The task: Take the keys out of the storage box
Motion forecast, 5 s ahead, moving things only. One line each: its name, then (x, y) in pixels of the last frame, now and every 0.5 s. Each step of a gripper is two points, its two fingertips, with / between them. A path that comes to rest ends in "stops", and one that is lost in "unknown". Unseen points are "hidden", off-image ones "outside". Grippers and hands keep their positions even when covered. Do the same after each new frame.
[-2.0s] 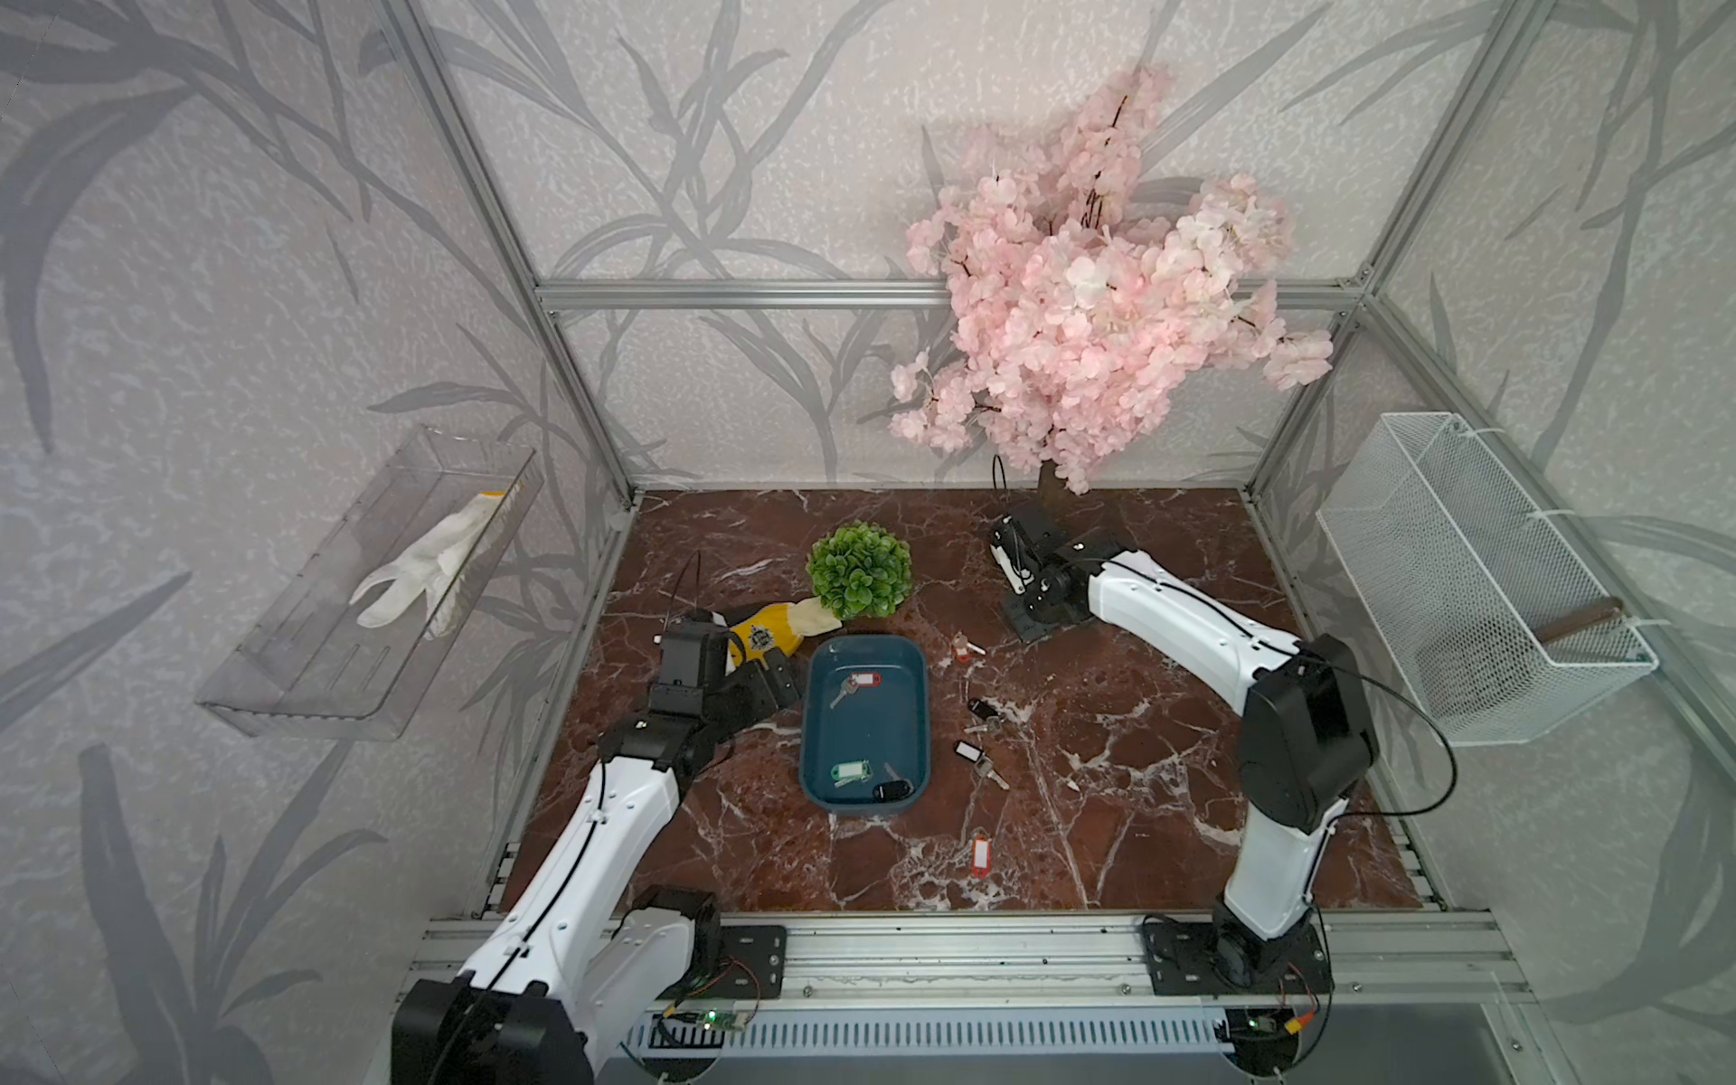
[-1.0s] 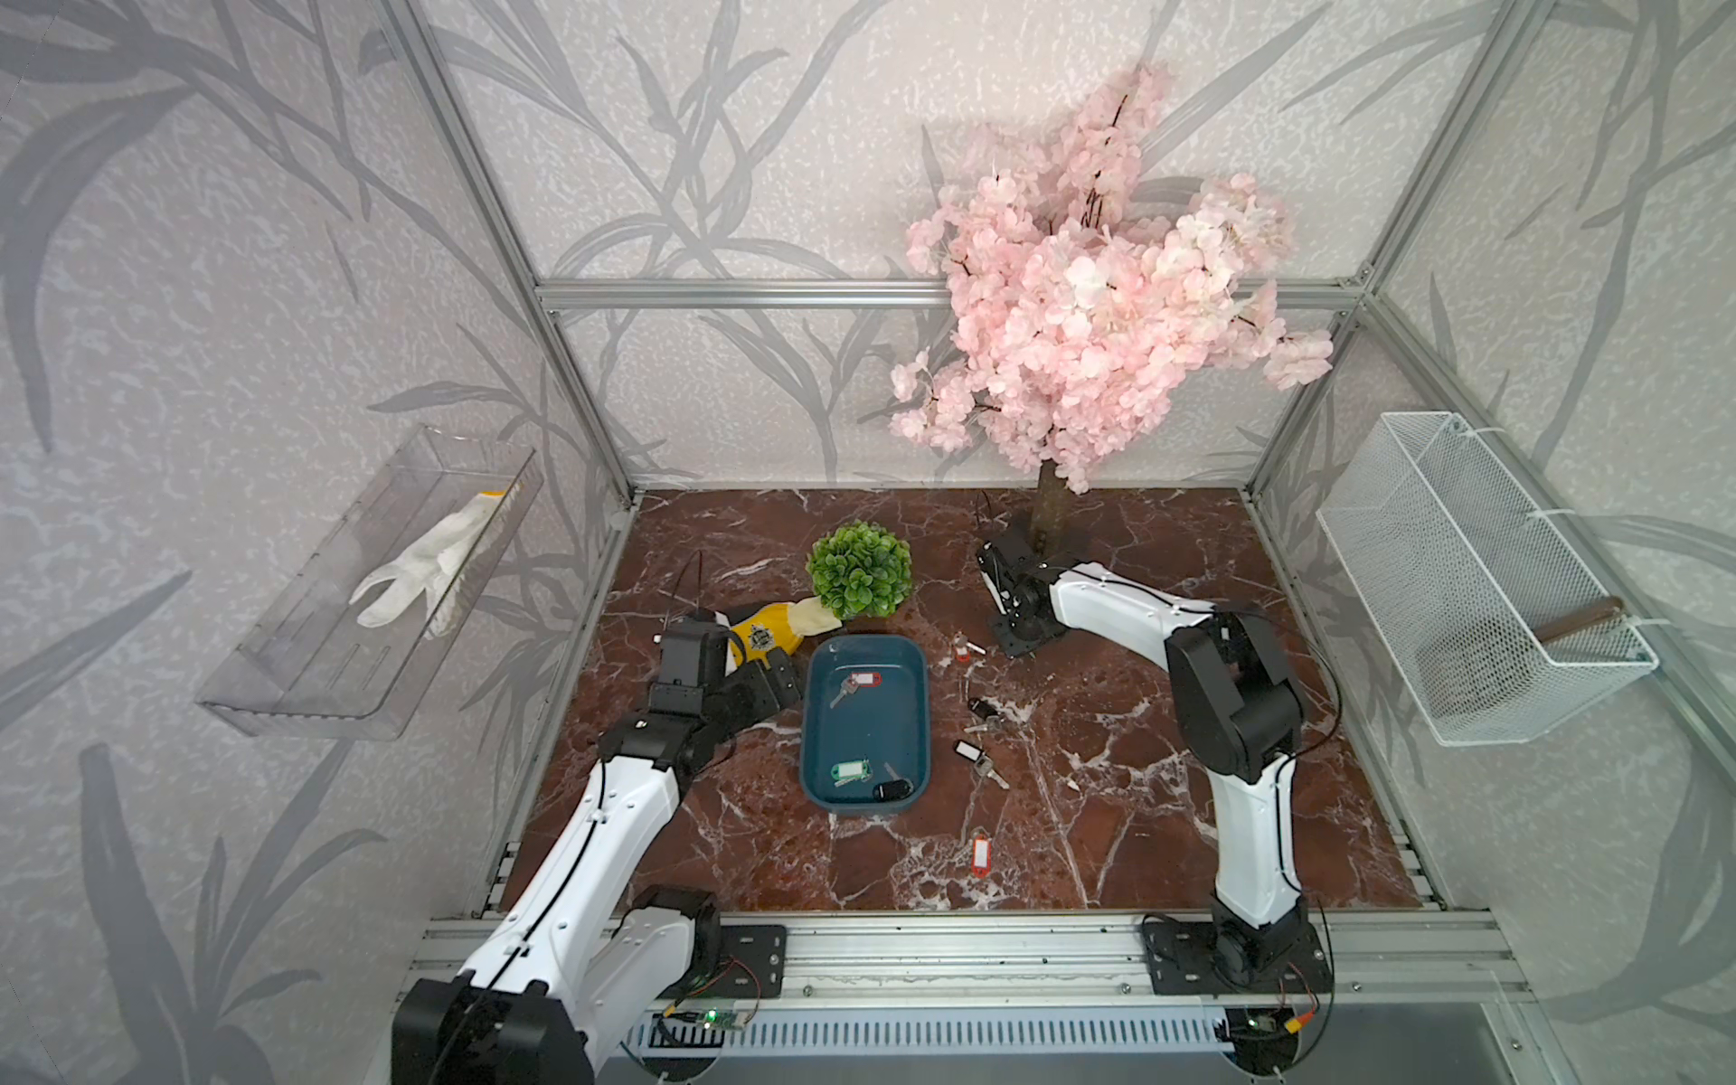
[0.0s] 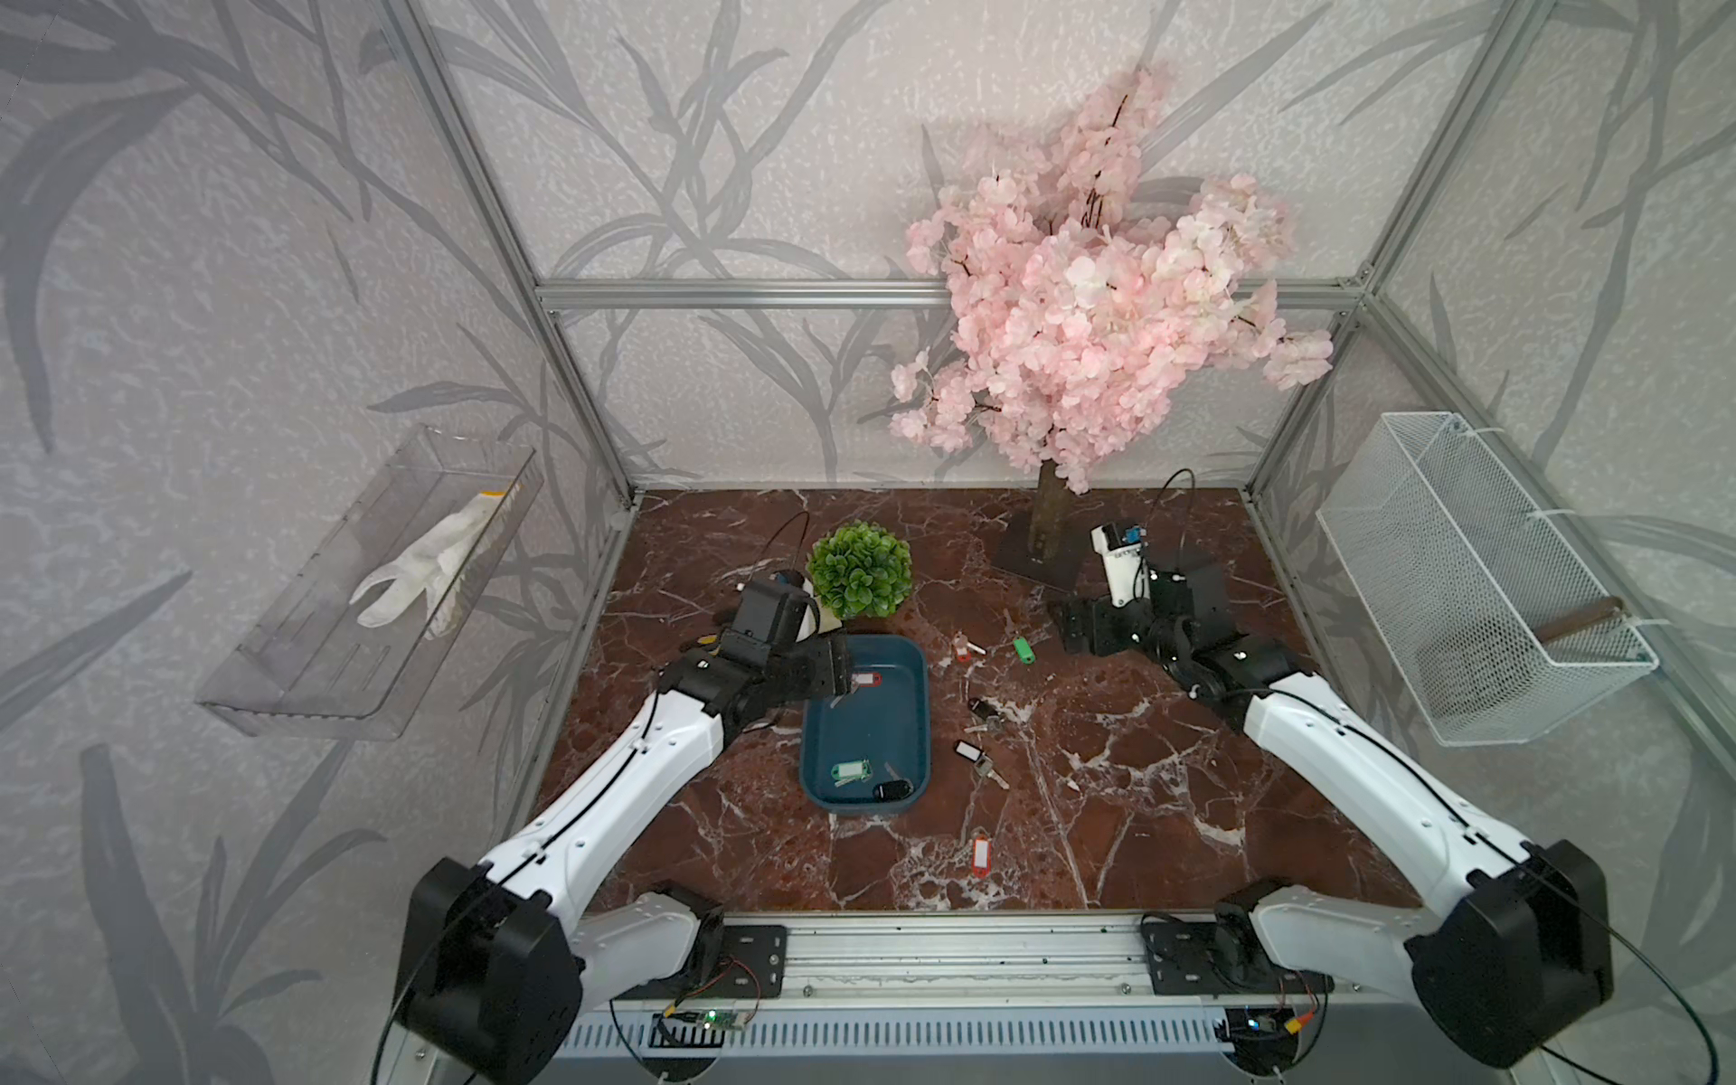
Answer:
key with red tag: (854, 684) (854, 684) (854, 684) (854, 684) (854, 684) (851, 684) (846, 684) hidden hidden hidden (1042, 719)
robot's left gripper: (803, 666)/(849, 662) (838, 666)/(870, 672) (844, 670)/(868, 676) (847, 677)/(863, 682) (849, 673)/(860, 676) (851, 672)/(855, 673) (850, 677)/(850, 677) (863, 681)/(863, 681) (1003, 707)/(1003, 707) (1052, 716)/(1052, 716) (1032, 700)/(1032, 700)
robot's right gripper: (1048, 606)/(1107, 590) (1069, 597)/(1127, 585) (1070, 597)/(1128, 586) (1069, 596)/(1128, 586) (1068, 597)/(1125, 588) (1065, 598)/(1122, 589) (1065, 598)/(1123, 589) (1075, 591)/(1135, 583) (1114, 574)/(1181, 573) (1195, 584)/(1276, 601) (1199, 588)/(1282, 605)

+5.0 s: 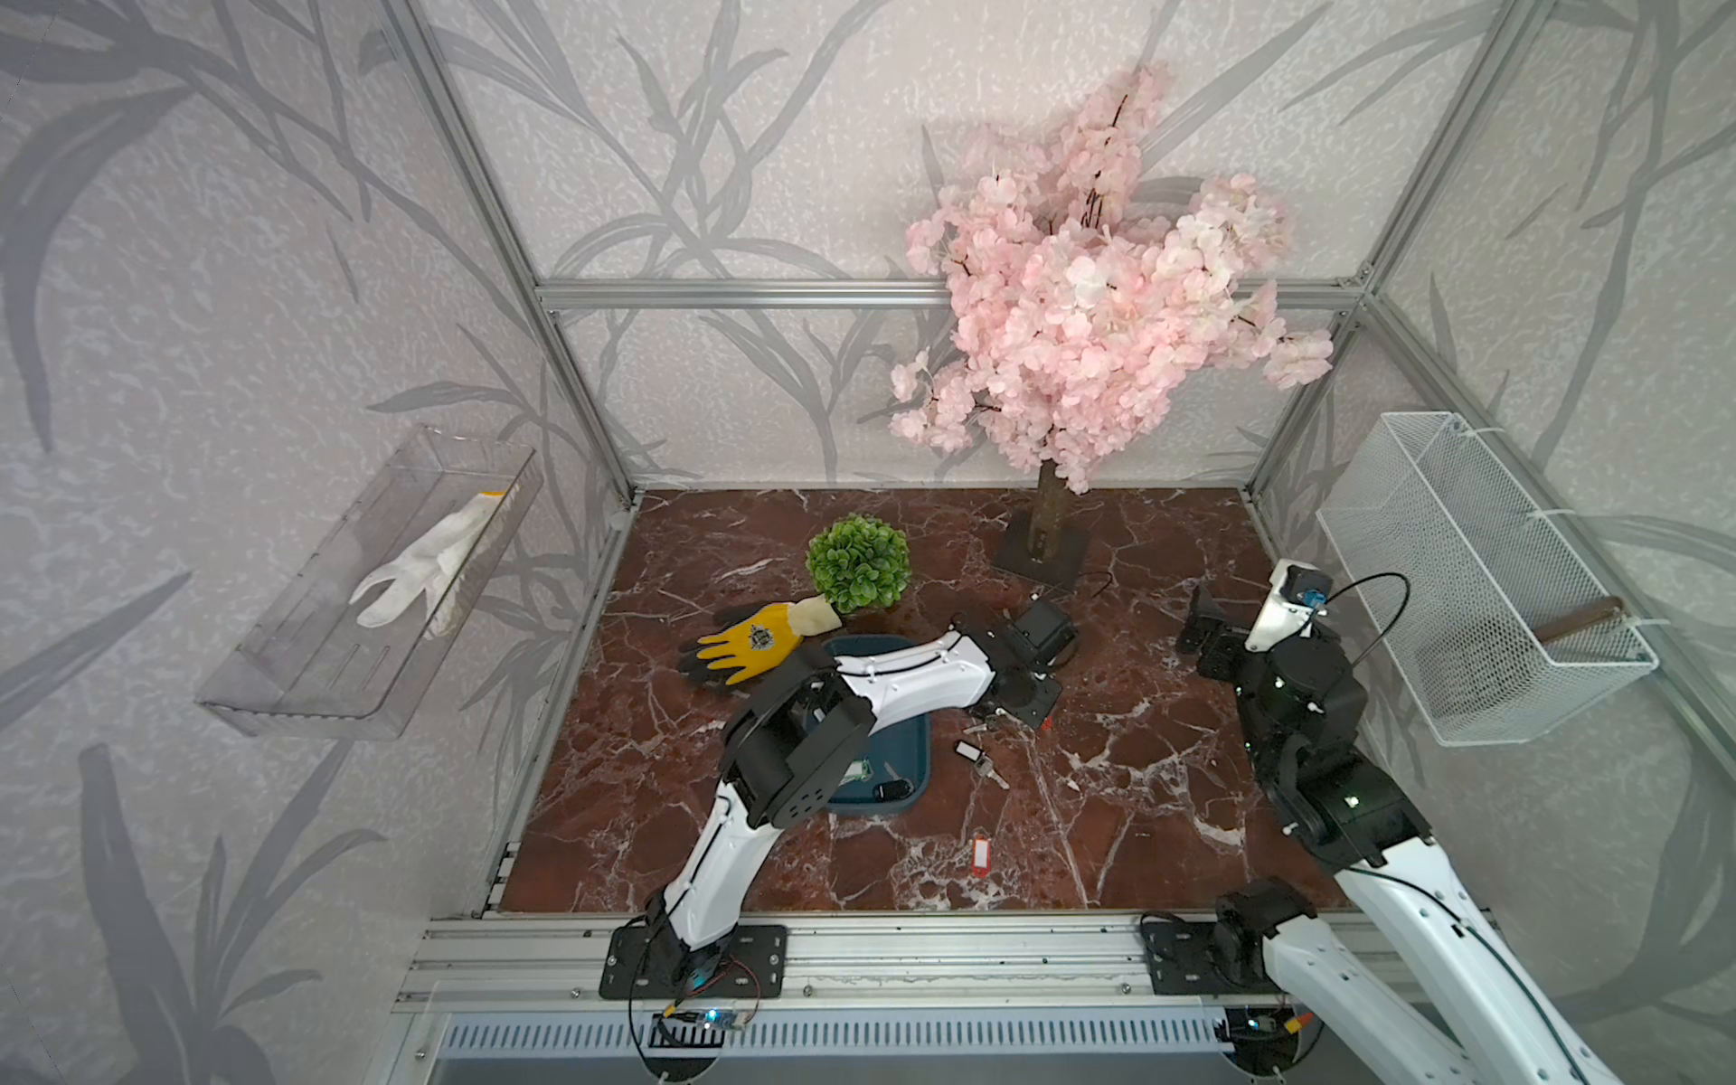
key with black tag: (887, 787) (887, 787) (887, 787) (887, 787) (887, 787) (887, 787) (888, 786) (897, 777) (890, 768) (869, 736) (865, 704)
key with pale green tag: (849, 776) hidden hidden (849, 776) (849, 776) (849, 776) (850, 775) (856, 769) (849, 759) (826, 710) (835, 700)
robot's left gripper: (1032, 700)/(1032, 700) (1042, 694)/(1047, 698) (1001, 656)/(1030, 670) (833, 640)/(893, 647) (741, 719)/(806, 706) (783, 733)/(824, 724) (811, 724)/(820, 723) (813, 724)/(816, 723) (809, 726)/(812, 725) (807, 733)/(810, 732) (801, 737)/(815, 735)
robot's right gripper: (1199, 588)/(1282, 605) (1195, 588)/(1277, 604) (1184, 589)/(1266, 602) (1150, 583)/(1225, 588) (1142, 582)/(1215, 587) (1141, 584)/(1214, 589) (1142, 586)/(1215, 591) (1141, 588)/(1215, 592) (1138, 595)/(1211, 598) (1131, 601)/(1204, 602) (1076, 603)/(1141, 585)

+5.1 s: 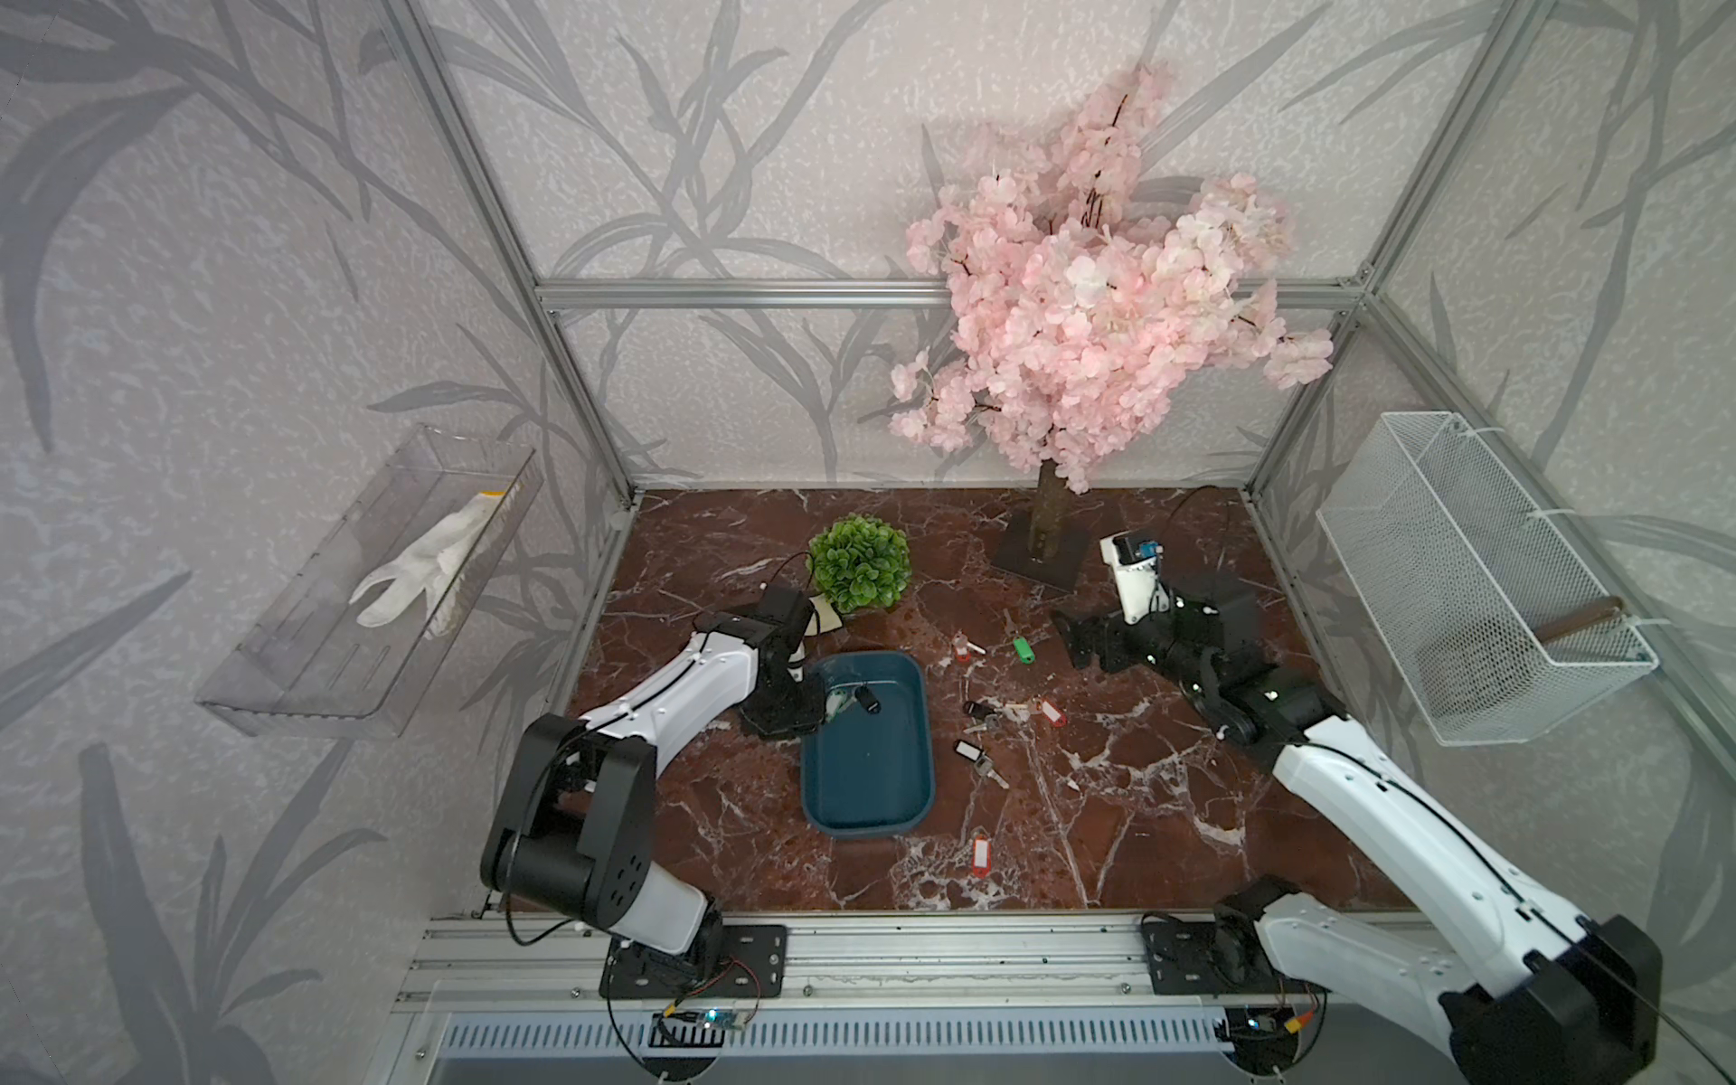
robot's left gripper: (797, 735)/(816, 732) (758, 721)/(811, 706) (725, 744)/(784, 710) (763, 757)/(812, 721) (770, 772)/(817, 735) (768, 778)/(815, 740) (767, 778)/(814, 740) (764, 778)/(812, 740) (748, 761)/(803, 721) (729, 744)/(785, 705) (723, 743)/(779, 703)
robot's right gripper: (1050, 614)/(1110, 590) (901, 678)/(931, 627) (876, 700)/(884, 657) (864, 699)/(863, 670) (861, 693)/(859, 665) (863, 702)/(861, 678) (860, 693)/(859, 684) (862, 690)/(862, 690) (878, 654)/(878, 654) (1007, 680)/(1007, 680) (1044, 743)/(1044, 743)

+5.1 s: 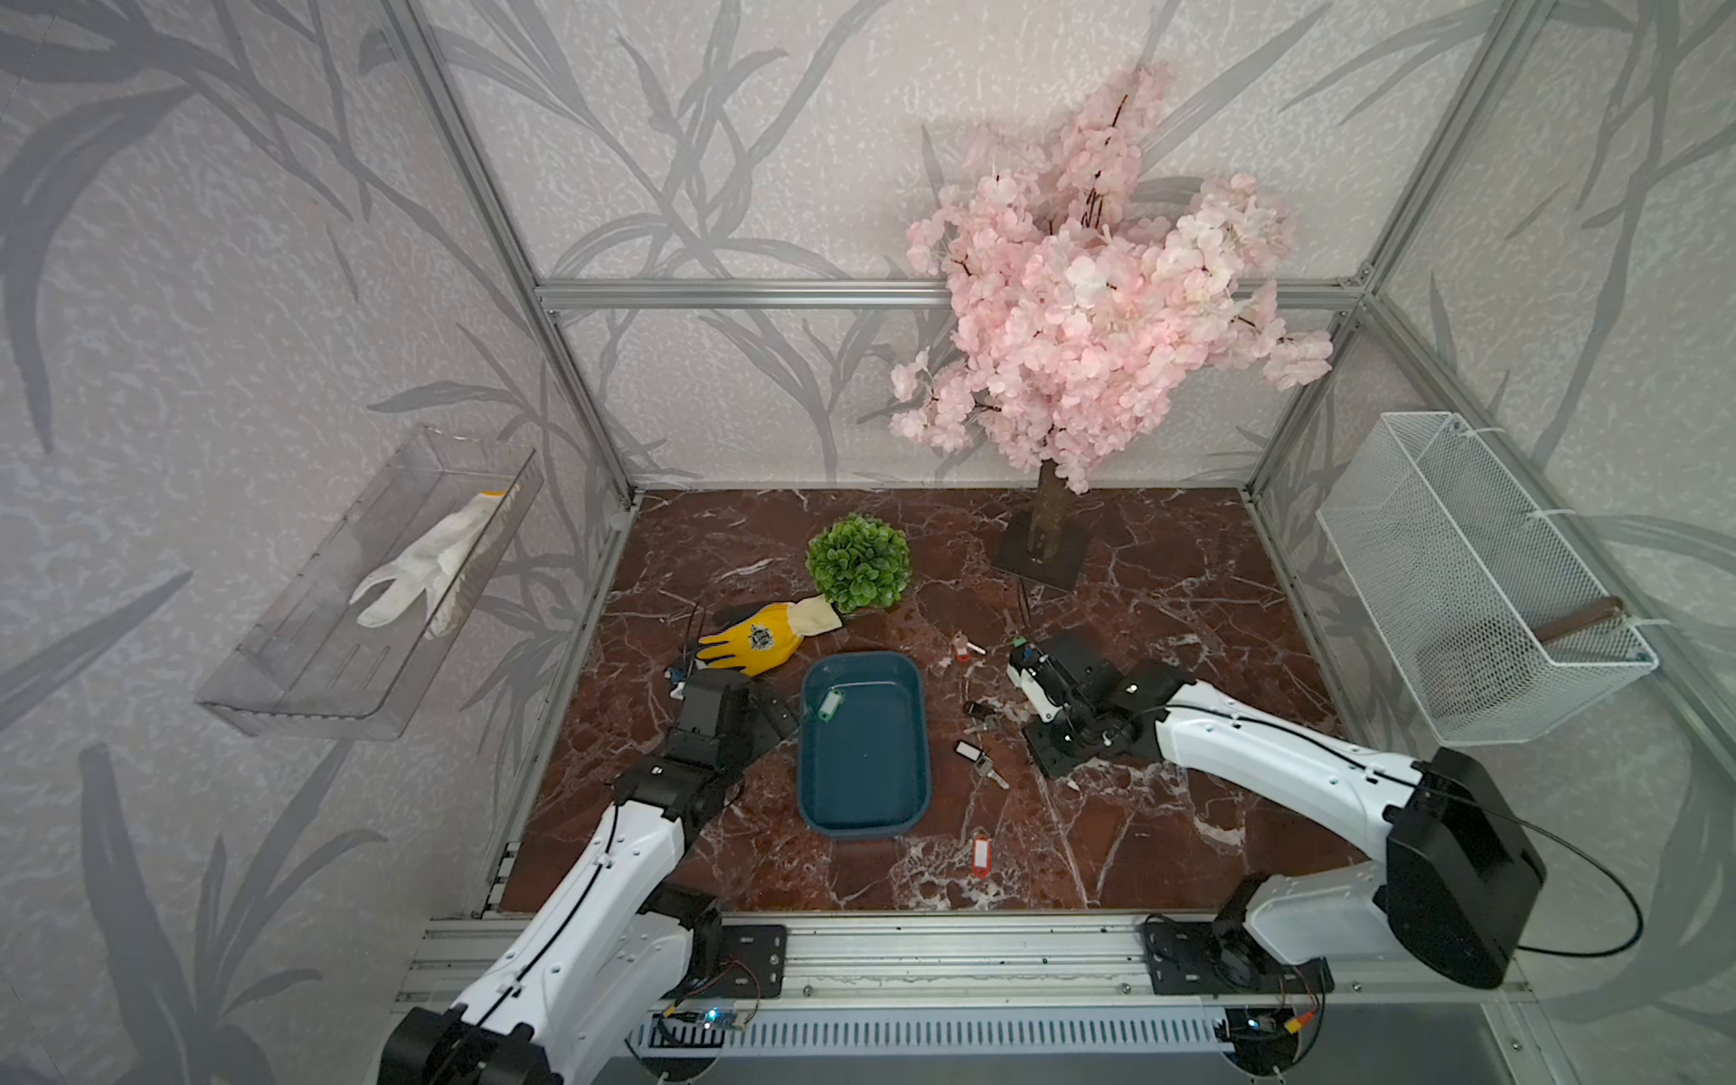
key with pale green tag: (833, 700) (833, 700) (833, 700) (833, 700) (833, 700) (833, 700) (831, 701) (827, 703) (830, 703) (844, 697) (879, 681)
robot's left gripper: (723, 743)/(779, 703) (722, 742)/(778, 702) (722, 742)/(778, 702) (741, 736)/(791, 699) (789, 733)/(810, 716) (800, 736)/(813, 725) (801, 736)/(813, 727) (801, 737)/(813, 727) (800, 737)/(813, 727) (784, 723)/(813, 702) (735, 711)/(789, 673)
robot's right gripper: (1041, 746)/(1041, 746) (1038, 742)/(1038, 742) (1038, 753)/(1047, 749) (998, 699)/(1022, 689) (875, 672)/(898, 655) (840, 689)/(861, 670) (831, 688)/(848, 672) (817, 693)/(830, 679) (829, 688)/(830, 687) (849, 683)/(849, 683) (944, 673)/(944, 673)

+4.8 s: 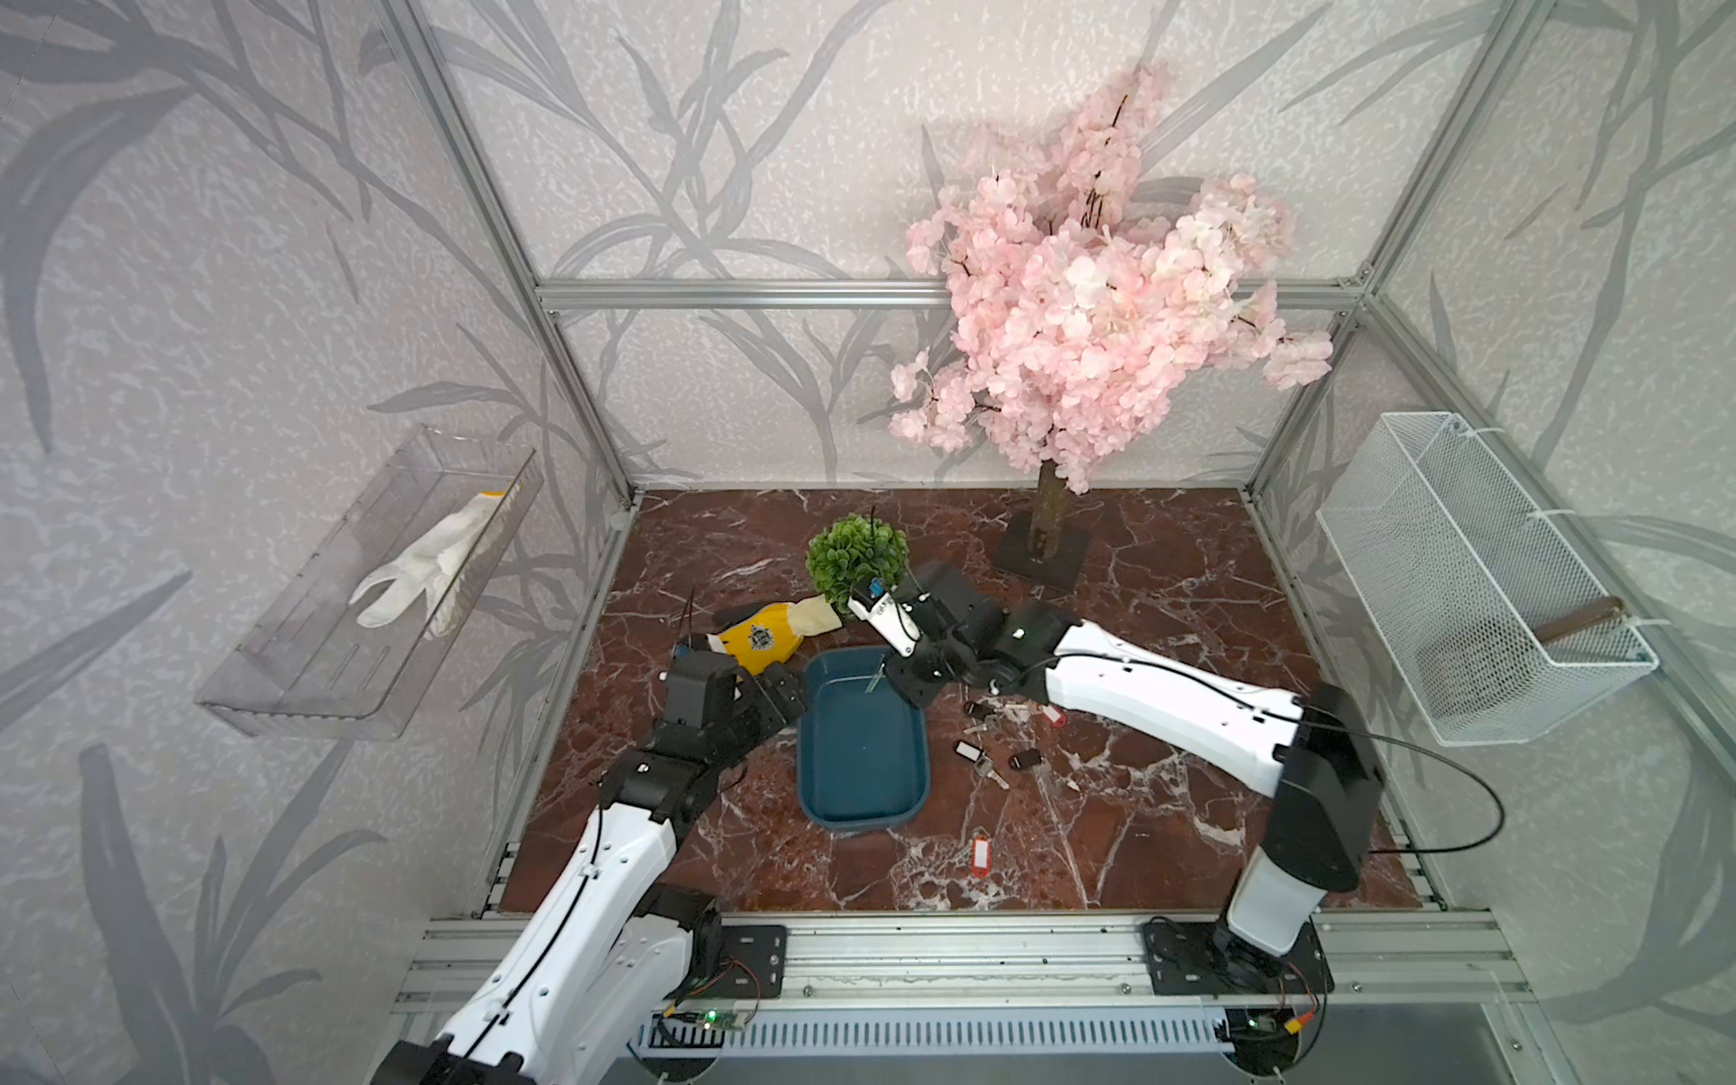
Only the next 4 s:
key with pale green tag: (879, 681) hidden hidden (1052, 844) (1044, 822) stops
robot's left gripper: (749, 714)/(800, 679) (729, 711)/(784, 672) (731, 713)/(785, 674) (731, 714)/(786, 675) (729, 704)/(784, 666) (683, 671)/(742, 630) (639, 643)/(704, 608) (651, 657)/(717, 632) (673, 655)/(738, 641)
robot's right gripper: (888, 664)/(888, 664) (1028, 736)/(1028, 736) (1076, 831)/(1076, 831) (1060, 827)/(1060, 827) (1038, 803)/(1066, 797) (1106, 646)/(1155, 650) (1171, 640)/(1236, 661) (1153, 635)/(1217, 645) (1153, 621)/(1217, 629)

